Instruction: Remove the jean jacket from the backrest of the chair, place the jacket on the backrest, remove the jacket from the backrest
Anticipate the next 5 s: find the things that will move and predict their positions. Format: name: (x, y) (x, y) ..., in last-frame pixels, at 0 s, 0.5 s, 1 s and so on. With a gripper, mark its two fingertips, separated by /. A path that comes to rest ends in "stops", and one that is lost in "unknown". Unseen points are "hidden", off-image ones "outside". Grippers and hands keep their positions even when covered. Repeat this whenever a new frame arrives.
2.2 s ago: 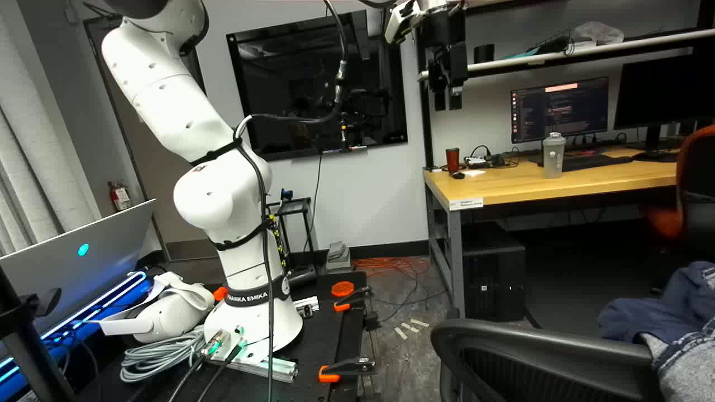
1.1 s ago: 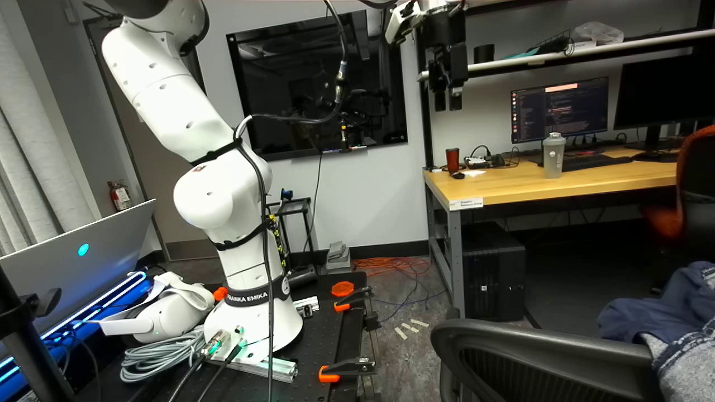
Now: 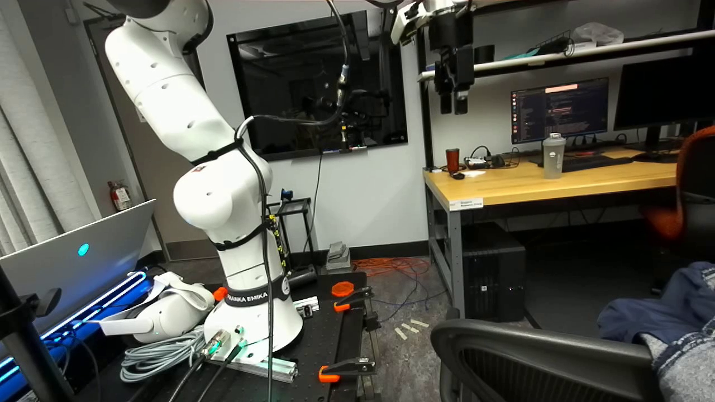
gripper: (462, 112)/(448, 112) (493, 126)/(483, 121) (581, 140)/(563, 132) (593, 139)/(572, 131) (640, 165)/(607, 160) outside/(677, 190) outside/(686, 222) outside/(685, 245) outside/(674, 261) outside/(692, 276) outside

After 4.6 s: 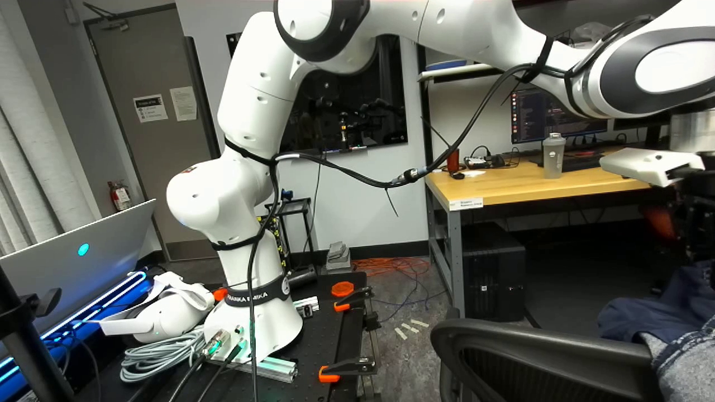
blue jean jacket: (676, 332) (680, 317) (689, 281) (687, 254) (669, 227) (645, 198) (649, 216) (661, 246) (645, 270) (597, 325) hidden
gripper: outside/(701, 278) outside outside outside outside outside outside outside (658, 142)/(656, 141) (589, 235)/(588, 234) (568, 252)/(553, 244)

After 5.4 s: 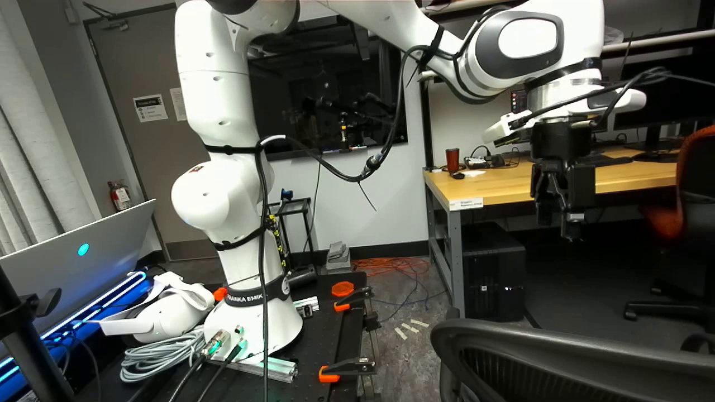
gripper: (571, 237)/(546, 226) (578, 217)/(553, 208) (578, 217)/(553, 208) (566, 257)/(542, 243) (560, 316)/(530, 294) (582, 353)/(542, 328) (603, 370)/(558, 347) (606, 381)/(574, 363) (618, 378)/(613, 376) (641, 372)/(638, 371) (616, 353)/(588, 335)

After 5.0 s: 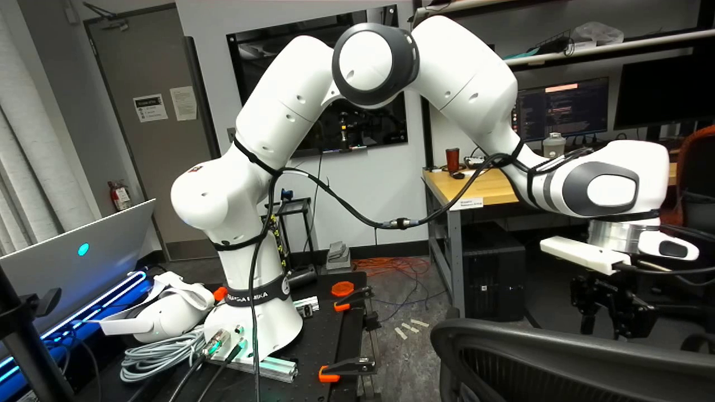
blue jean jacket: hidden hidden hidden hidden hidden hidden (628, 342) (645, 311) (660, 282) (669, 270) (677, 258)
gripper: (616, 353)/(588, 335) (601, 369)/(561, 339) (592, 392)/(552, 359) (580, 395)/(559, 377) (583, 387)/(581, 385) (611, 357)/(609, 356) (647, 291)/(645, 290) (680, 228)/(678, 227) outside/(714, 148) outside outside

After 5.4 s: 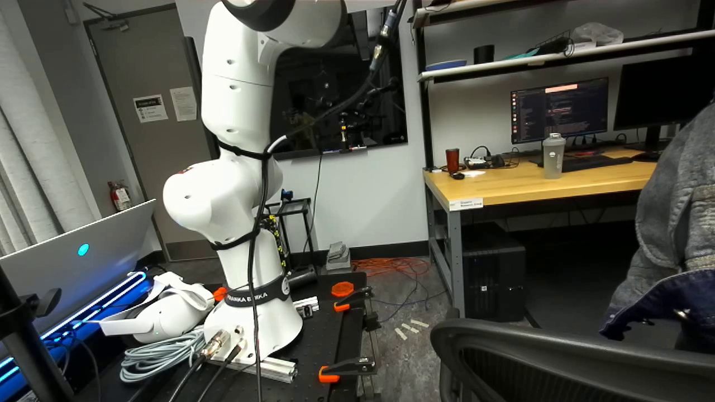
blue jean jacket: (684, 248) (679, 279) (676, 301) (677, 315) (670, 324) stops

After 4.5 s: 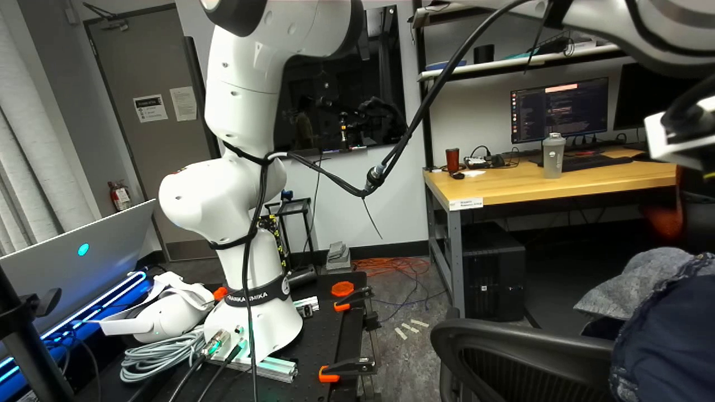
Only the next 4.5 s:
blue jean jacket: (671, 325) (670, 321) (669, 309) (669, 305) (670, 315) (662, 334) (660, 335) stops
gripper: outside outside outside outside outside outside outside outside outside (689, 324)/(702, 295)

